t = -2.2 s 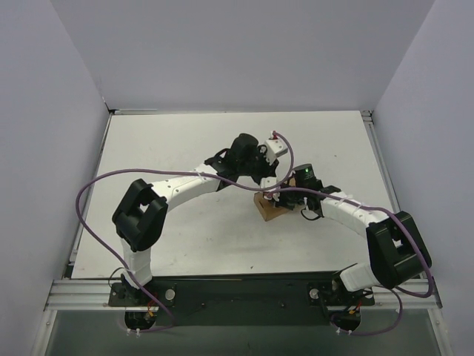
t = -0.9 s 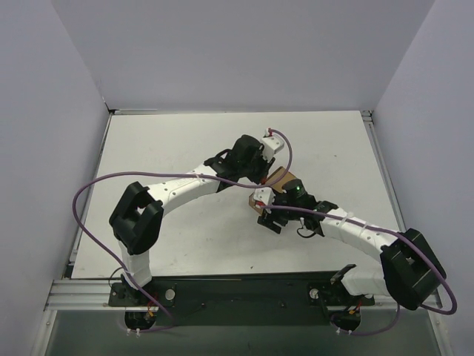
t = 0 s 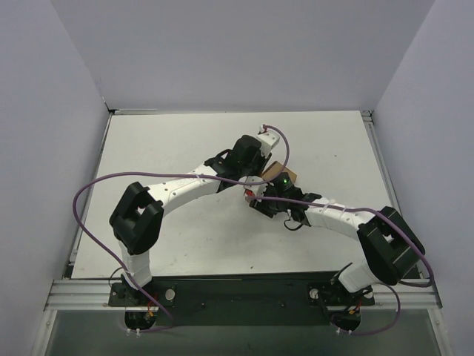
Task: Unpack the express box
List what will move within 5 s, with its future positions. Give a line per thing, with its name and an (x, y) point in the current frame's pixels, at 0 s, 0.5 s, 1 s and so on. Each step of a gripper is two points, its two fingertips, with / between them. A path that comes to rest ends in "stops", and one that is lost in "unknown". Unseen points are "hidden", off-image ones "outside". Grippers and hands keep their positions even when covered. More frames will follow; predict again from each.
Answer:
brown cardboard box: (272, 187) (267, 188) (275, 193) (276, 193) (276, 193) (269, 198) stops
red utility knife: hidden hidden hidden (242, 177) (252, 201) (247, 186) (249, 168) (252, 155) (257, 153) (253, 158) (252, 163)
robot's left gripper: (258, 166)/(263, 170) (258, 149)/(263, 152) (259, 173)/(263, 177) (248, 171)/(251, 175) (258, 197)/(259, 202) (251, 183)/(254, 187) (242, 162)/(245, 167) (259, 147)/(262, 150) (264, 149)/(266, 152) (259, 155)/(260, 160) (257, 159)/(258, 165)
robot's right gripper: (260, 206)/(265, 195) (260, 204)/(265, 194) (297, 155)/(307, 150) (284, 158)/(293, 152) (283, 161)/(290, 155) (290, 183)/(296, 178) (301, 180)/(307, 175) (268, 169)/(278, 159) (255, 169)/(259, 164) (259, 171)/(260, 167) (261, 172)/(263, 168)

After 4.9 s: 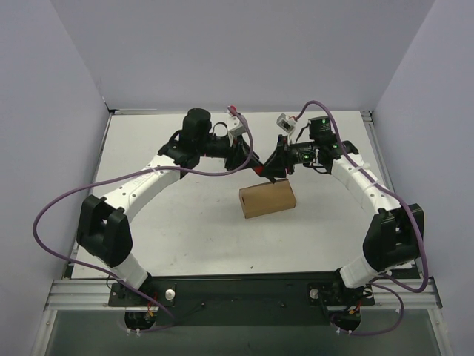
red utility knife: (252, 162) (250, 164) (250, 164) (249, 165) (247, 168) (247, 166) (245, 170) (237, 174) (227, 181) (225, 182) (229, 178)
robot's left gripper: (257, 160)/(258, 165) (247, 162)/(249, 166) (254, 160)/(257, 164) (254, 162)/(256, 166) (251, 164)/(253, 169) (251, 162)/(254, 167) (249, 167)/(251, 171) (242, 172)/(244, 177) (235, 177)/(237, 182) (230, 179)/(232, 184) (230, 179)/(233, 184)
robot's right gripper: (261, 173)/(262, 169) (286, 170)/(289, 167) (278, 189)/(278, 187) (275, 191)/(276, 189) stops

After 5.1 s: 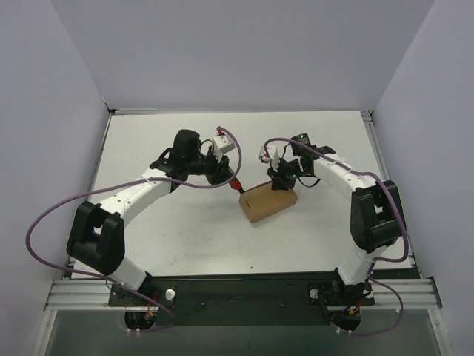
red utility knife: (230, 177) (238, 161) (227, 182) (205, 188) (184, 178) (182, 203) (185, 218) (198, 217) stops
robot's left gripper: (234, 174)/(236, 178) (241, 155)/(244, 160) (229, 171)/(231, 175) (207, 193)/(210, 195) (187, 172)/(191, 176) (180, 200)/(182, 206) (188, 206)/(191, 232) (212, 181)/(221, 202) (248, 171)/(254, 178) (257, 181)/(262, 187) (260, 181)/(264, 184)
robot's right gripper: (272, 189)/(273, 187) (279, 173)/(284, 167) (284, 180)/(291, 172) (281, 183)/(288, 175) (276, 183)/(283, 173) (278, 184)/(287, 174) (276, 183)/(286, 172) (275, 186)/(285, 176) (277, 193)/(280, 191) (276, 198)/(279, 195) (277, 205)/(280, 202)

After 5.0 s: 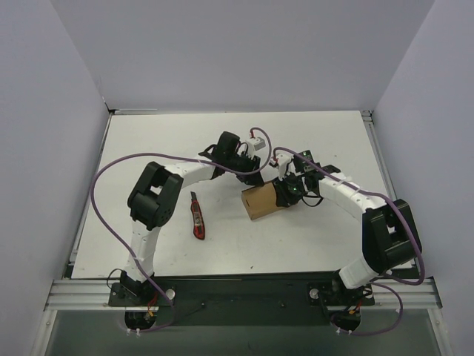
brown cardboard box: (270, 198) (270, 198) (270, 198) (269, 197) (266, 196) (258, 183) (254, 177) (252, 180) (247, 181) (245, 178) (244, 176)
robot's left gripper: (261, 181)/(264, 184) (261, 180)/(263, 181) (261, 180)/(263, 182) (259, 181)/(262, 183) (256, 180)/(256, 180) (244, 172)/(244, 172) (247, 142)/(247, 142) (243, 153)/(243, 153) (240, 160)/(240, 160) (234, 155)/(234, 155) (228, 153)/(228, 153)
robot's right gripper: (277, 205)/(280, 202) (277, 205)/(280, 202) (277, 205)/(280, 202) (277, 205)/(280, 202) (277, 205)/(280, 202) (282, 208)/(286, 205) (268, 172)/(271, 167) (262, 183)/(269, 173) (255, 194)/(263, 182) (245, 198)/(255, 180) (244, 193)/(252, 175)

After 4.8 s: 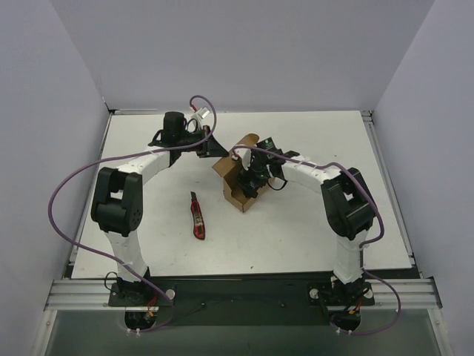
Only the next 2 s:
brown cardboard box: (243, 175) (246, 178) (242, 172) (236, 163) (234, 169)
small purple toy figure: hidden hidden hidden (327, 183) (325, 202)
robot's left gripper: (229, 154)/(229, 154) (228, 153)/(228, 153) (229, 157)/(229, 157) (223, 145)/(223, 145) (218, 149)/(220, 149)
robot's right gripper: (244, 195)/(254, 175) (246, 194)/(251, 183) (268, 156)/(279, 149) (318, 178)/(332, 179) (313, 181)/(338, 184)

